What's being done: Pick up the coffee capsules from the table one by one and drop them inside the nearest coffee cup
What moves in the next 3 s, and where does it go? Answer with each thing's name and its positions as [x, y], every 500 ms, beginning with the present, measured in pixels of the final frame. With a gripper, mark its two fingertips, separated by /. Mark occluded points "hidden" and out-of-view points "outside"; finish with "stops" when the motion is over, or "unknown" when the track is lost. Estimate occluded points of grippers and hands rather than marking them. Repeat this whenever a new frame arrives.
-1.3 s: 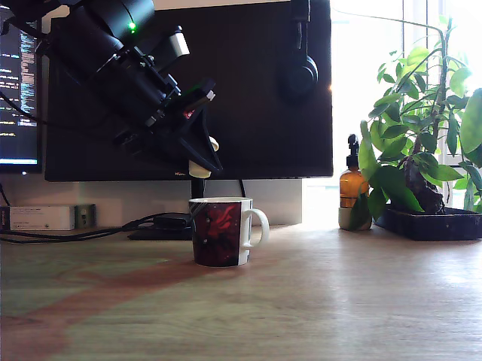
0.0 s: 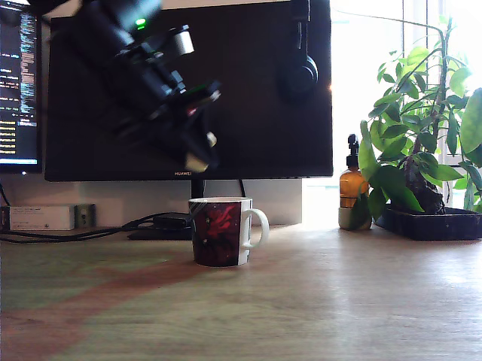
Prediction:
cream coffee capsule: [200, 153] [213, 178] hidden hidden hidden hidden hidden
gripper: [202, 169]/[215, 166] [213, 205]/[226, 203] [222, 206]/[235, 204] [216, 202]/[243, 198] [218, 173]/[237, 170] [193, 108]/[194, 108] [108, 101]/[108, 101]

